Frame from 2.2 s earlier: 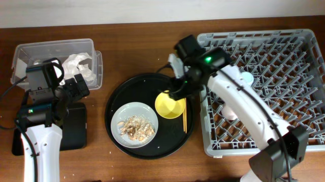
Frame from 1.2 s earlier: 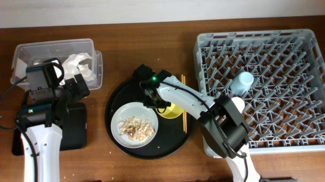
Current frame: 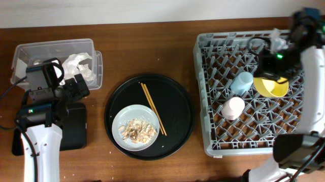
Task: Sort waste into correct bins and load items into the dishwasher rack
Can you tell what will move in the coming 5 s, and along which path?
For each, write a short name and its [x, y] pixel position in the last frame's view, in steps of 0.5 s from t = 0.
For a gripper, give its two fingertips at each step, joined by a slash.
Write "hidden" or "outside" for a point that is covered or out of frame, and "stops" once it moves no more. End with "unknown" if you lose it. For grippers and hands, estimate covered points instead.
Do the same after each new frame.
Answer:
yellow bowl: [271, 83] [272, 88] [271, 90] [276, 93] [277, 95] [277, 95] [277, 96] [277, 96] [277, 96] [278, 95] [280, 98]
robot's right gripper: [253, 76]/[254, 76] [266, 78]/[266, 78] [279, 85]/[278, 90] [287, 89]/[286, 100] [312, 80]/[314, 82] [280, 87]/[280, 87] [297, 107]/[297, 107] [277, 94]/[277, 94] [285, 96]/[285, 96] [280, 82]/[280, 82] [290, 101]/[290, 101]

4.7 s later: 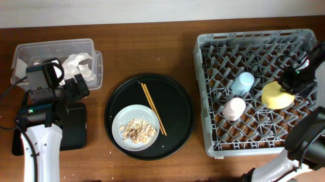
wooden chopstick: [155, 110] [155, 110] [155, 110] [155, 110] [155, 110] [155, 110] [156, 109] [157, 109] [158, 109] [184, 90] [204, 82]
robot's right gripper: [281, 90]/[281, 90] [295, 103]/[295, 103] [290, 92]/[290, 92] [296, 97]/[296, 97] [291, 79]/[298, 84] [153, 96]/[174, 88] [145, 103]/[155, 98] [152, 103]/[160, 99] [154, 102]/[157, 100] [175, 83]/[176, 83] [212, 66]/[213, 66]

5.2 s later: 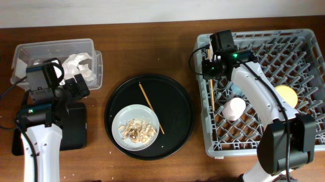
wooden chopstick: [211, 81] [210, 94] stops
wooden chopstick: [151, 109] [151, 109] [151, 109] [151, 109] [153, 109] [197, 82] [211, 84] [209, 95] stops
robot's left gripper: [54, 91]/[82, 81] [54, 91]/[82, 81] [54, 91]/[82, 81] [54, 91]/[82, 81] [54, 91]/[82, 81] [54, 91]/[82, 81] [54, 91]/[82, 81] [54, 91]/[82, 81] [53, 88]/[81, 78] [114, 103]/[132, 99] [148, 128]/[174, 132]
robot's right gripper: [209, 71]/[211, 71] [185, 72]/[198, 69] [147, 90]/[162, 84] [144, 100]/[152, 96] [148, 100]/[148, 100] [191, 67]/[191, 67] [206, 70]/[215, 70] [257, 81]/[282, 94] [264, 82]/[289, 96] stops

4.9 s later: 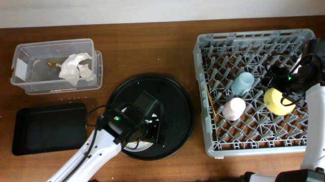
pale grey plate: [136, 128] [136, 128] [136, 126] [135, 123] [131, 120] [111, 114] [72, 114] [60, 116] [60, 112] [62, 107] [64, 105]
beige food scraps: hidden [139, 132] [138, 130] [136, 128] [132, 124] [112, 118] [76, 119] [59, 124] [59, 126] [59, 128] [59, 129]
robot's left gripper: [141, 130]/[167, 133] [152, 126]/[174, 130] [158, 125]/[164, 126] [158, 126]/[158, 126] [156, 126]/[156, 126] [136, 111]/[136, 111] [97, 101]/[97, 101] [79, 96]/[79, 96] [61, 91]/[61, 91] [52, 94]/[52, 94] [53, 91]/[53, 91]

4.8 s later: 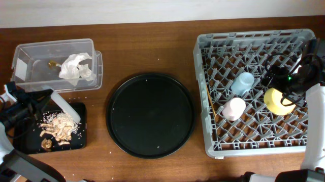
pale grey plate: [62, 104] [67, 107] [74, 109] [96, 112] [126, 113] [149, 107] [155, 113] stops
robot's left gripper: [52, 91]/[52, 91] [54, 92]/[54, 92] [59, 94]/[59, 94] [62, 96]/[62, 96] [127, 105]/[127, 105] [174, 108]/[174, 108] [162, 112]/[172, 114] [75, 112]/[106, 102] stops
robot's right gripper: [264, 82]/[289, 96] [264, 82]/[288, 96] [264, 82]/[288, 96] [264, 82]/[288, 96] [264, 82]/[288, 96] [264, 82]/[288, 96] [264, 82]/[288, 96] [261, 77]/[285, 92] [198, 93]/[219, 95] [171, 105]/[190, 104] [175, 109]/[179, 108]

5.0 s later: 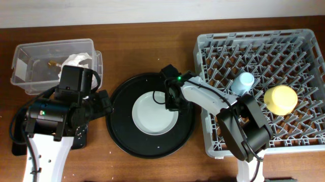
pale grey plate: [155, 113] [163, 98] [196, 70] [215, 54] hidden [214, 56] stops
robot's right gripper: [175, 109]/[179, 108] [187, 95]/[188, 95] [248, 58]/[248, 58] [240, 58]/[240, 58] [226, 63]/[251, 68] [237, 43]/[239, 44] [219, 51]/[219, 51] [244, 91]/[254, 93] [235, 127]/[264, 134] [221, 135]/[245, 129] [216, 114]/[239, 108]

